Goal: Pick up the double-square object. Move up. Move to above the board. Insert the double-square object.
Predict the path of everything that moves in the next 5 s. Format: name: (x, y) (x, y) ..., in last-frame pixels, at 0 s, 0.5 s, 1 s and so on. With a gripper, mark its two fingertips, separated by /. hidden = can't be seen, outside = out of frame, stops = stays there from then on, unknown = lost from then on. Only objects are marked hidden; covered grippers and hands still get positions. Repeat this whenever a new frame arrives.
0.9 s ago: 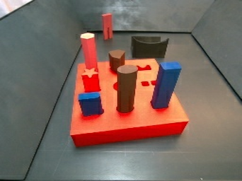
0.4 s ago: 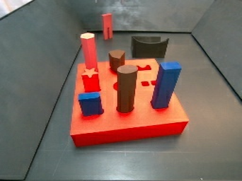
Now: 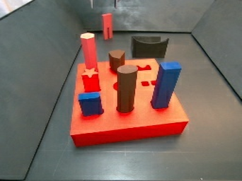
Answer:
red double-square peg: (107, 26) (107, 26) (106, 27) (105, 27) (105, 27) (104, 18) (100, 11) (95, 3) hidden hidden hidden
gripper: (116, 9)/(95, 9) (115, 16)/(96, 17) (112, 20)/(101, 21) (110, 21)/(101, 21) (109, 21)/(101, 22) (109, 12)/(100, 12) (106, 4)/(97, 4) outside outside outside outside

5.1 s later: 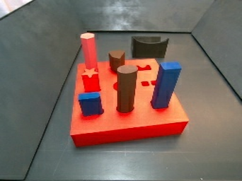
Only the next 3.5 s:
red double-square peg: hidden (110, 0) (117, 0) (131, 8) (148, 21) (164, 34) (162, 48) (155, 62)
gripper: outside outside outside outside outside (178, 24)/(161, 26) (172, 42)/(155, 43) (164, 55)/(148, 56)

